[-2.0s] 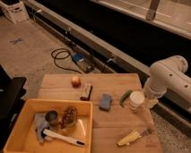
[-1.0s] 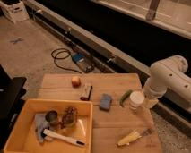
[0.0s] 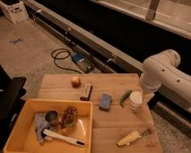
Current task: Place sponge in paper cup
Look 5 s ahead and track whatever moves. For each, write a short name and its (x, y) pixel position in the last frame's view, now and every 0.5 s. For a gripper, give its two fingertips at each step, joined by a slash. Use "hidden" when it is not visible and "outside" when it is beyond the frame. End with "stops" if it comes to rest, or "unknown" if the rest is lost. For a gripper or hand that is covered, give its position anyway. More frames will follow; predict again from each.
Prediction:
robot's right gripper: (145, 106)/(138, 88) (130, 99)/(120, 84) (116, 106)/(103, 93) (114, 109)/(101, 96) (112, 109)/(99, 96) (108, 109)/(96, 98) (105, 109)/(92, 100) (109, 108)/(96, 100) (110, 107)/(97, 100) (106, 105)/(102, 103) (104, 104)/(103, 104)

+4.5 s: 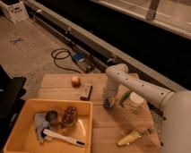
blue sponge: (109, 102) (109, 101) (108, 98) (107, 89) (116, 82) (131, 80) (139, 87) (140, 91) (140, 94) (139, 96) (139, 97)
robot's right gripper: (106, 105)/(102, 103) (104, 104)/(103, 104) (102, 101)/(101, 100) (100, 90)/(99, 90) (109, 84)/(108, 83) (123, 80)/(122, 79) (131, 86)/(131, 85) (132, 90)/(132, 89) (132, 93)/(131, 92) (131, 94)/(130, 93) (133, 100)/(127, 91)

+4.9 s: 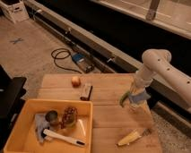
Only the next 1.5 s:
blue sponge: (139, 97) (137, 97) (136, 97) (135, 96)
robot's right gripper: (133, 99)/(128, 91) (136, 102)/(126, 86) (136, 101)/(125, 85) (139, 99)/(129, 81)

